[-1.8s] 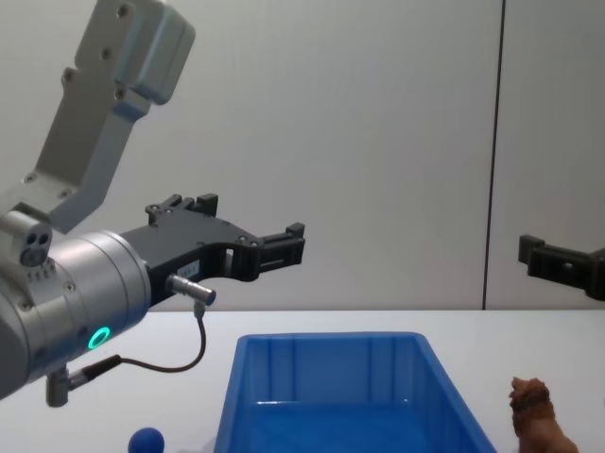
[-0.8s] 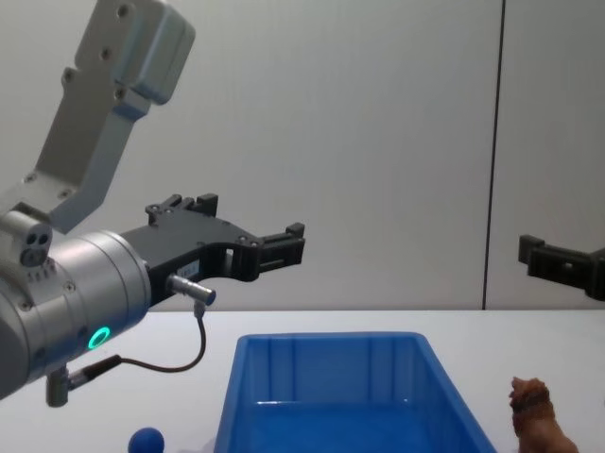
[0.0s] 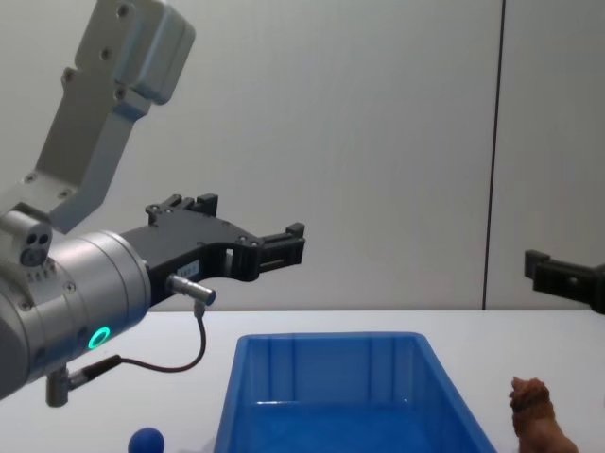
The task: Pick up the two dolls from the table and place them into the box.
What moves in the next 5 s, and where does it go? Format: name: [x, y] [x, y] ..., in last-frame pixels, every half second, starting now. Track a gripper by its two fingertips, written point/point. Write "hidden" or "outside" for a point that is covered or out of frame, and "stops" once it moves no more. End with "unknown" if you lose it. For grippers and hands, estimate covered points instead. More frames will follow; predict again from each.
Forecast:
pink pig figurine: hidden hidden hidden hidden hidden hidden [591, 329] [529, 288] [421, 390] [318, 445] [299, 451]
right gripper: [533, 261]/[603, 243] [570, 310]/[603, 291] [603, 374]/[603, 353] outside outside outside outside [508, 316]/[566, 302] [421, 306]/[472, 284] [354, 329]/[423, 295] [394, 351]/[471, 319]

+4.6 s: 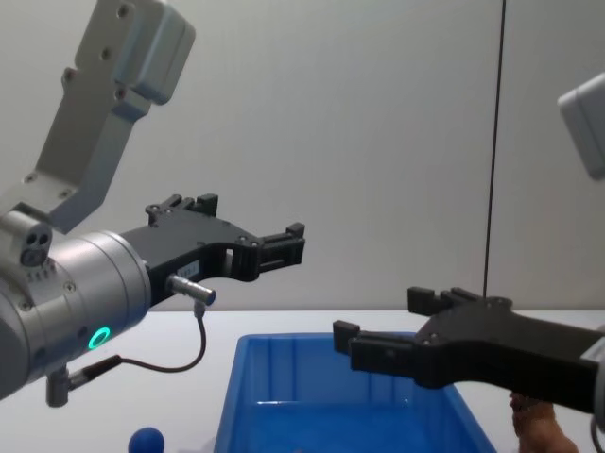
brown lion figurine: [540, 425] [540, 425] [540, 425] [540, 425] [540, 425] [539, 420] [533, 398] [509, 347] [459, 314] [412, 369] [366, 425]
right gripper: [342, 335]/[417, 299] [406, 355]/[484, 324] [470, 374]/[551, 348] [521, 396]/[603, 374] [518, 428]/[597, 406] [517, 449]/[589, 429] [522, 428]/[578, 417] [504, 379]/[551, 373] [455, 322]/[509, 313] [415, 316]/[482, 303] [374, 310]/[455, 293]

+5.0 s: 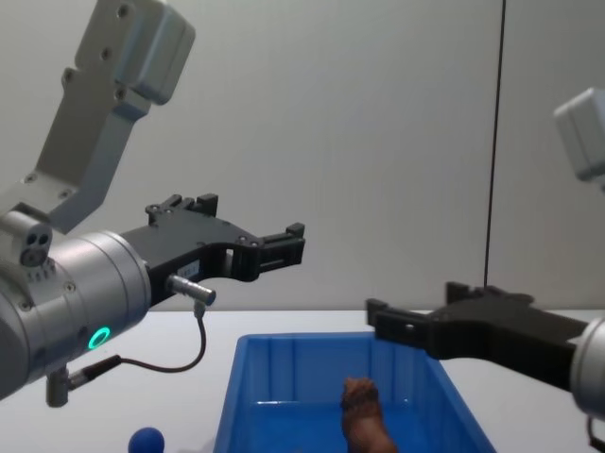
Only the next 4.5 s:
rounded blue toy: [147, 447] [147, 447] [147, 447] [147, 447] [147, 447] [147, 447] [147, 447] [143, 447] [155, 421] [205, 328]
left gripper: [209, 201]/[297, 230] [197, 211]/[285, 240] [184, 221]/[273, 249] [165, 252]/[254, 278] [137, 314]/[226, 337] [109, 376]/[198, 396] [114, 417]/[181, 433] [125, 432]/[165, 440] [138, 397]/[169, 402] [186, 305]/[216, 309]
right gripper: [374, 310]/[455, 293] [423, 312]/[508, 294] [473, 313]/[562, 295] [503, 313]/[595, 295] [507, 313]/[598, 295] stops

